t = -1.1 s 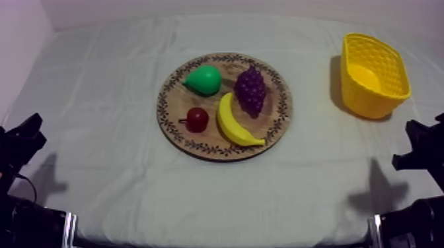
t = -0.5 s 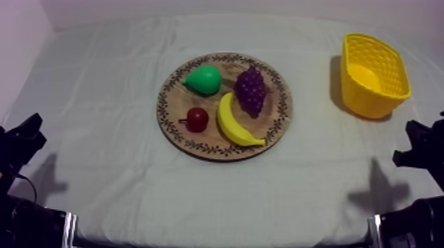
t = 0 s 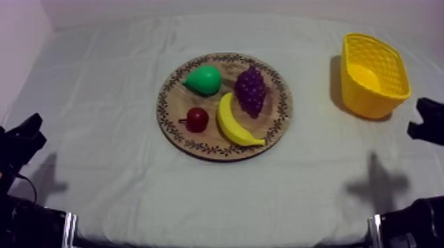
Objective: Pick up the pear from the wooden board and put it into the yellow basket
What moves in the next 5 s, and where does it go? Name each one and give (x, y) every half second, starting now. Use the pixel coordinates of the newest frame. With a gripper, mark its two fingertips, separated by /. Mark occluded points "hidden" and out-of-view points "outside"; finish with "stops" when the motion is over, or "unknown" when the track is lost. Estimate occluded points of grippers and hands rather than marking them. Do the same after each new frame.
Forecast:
green pear: (204, 80) (204, 80) (204, 80) (204, 80) (204, 80) (204, 80) (204, 80) (204, 80) (204, 80) (204, 80) (216, 64)
robot's right gripper: (419, 105)/(419, 105) (425, 48)/(425, 48) outside outside (288, 12)/outside (257, 36)/(275, 7) (220, 56)/(238, 28) (206, 77)/(225, 52) (200, 95)/(218, 70) (202, 91)/(217, 72) (211, 79)/(225, 63)

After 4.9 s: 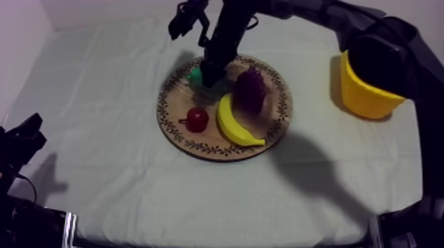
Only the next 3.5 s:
green pear: (208, 75) (248, 20) (354, 1) (375, 39) (380, 72) (369, 71) (364, 67) (364, 67)
robot's right gripper: (209, 84)/(222, 68) (246, 33)/(263, 20) (345, 3)/(365, 1) (377, 49)/(396, 50) (371, 61)/(400, 62) (397, 46)/(422, 49) (424, 80)/(425, 80) (406, 127)/(407, 127)

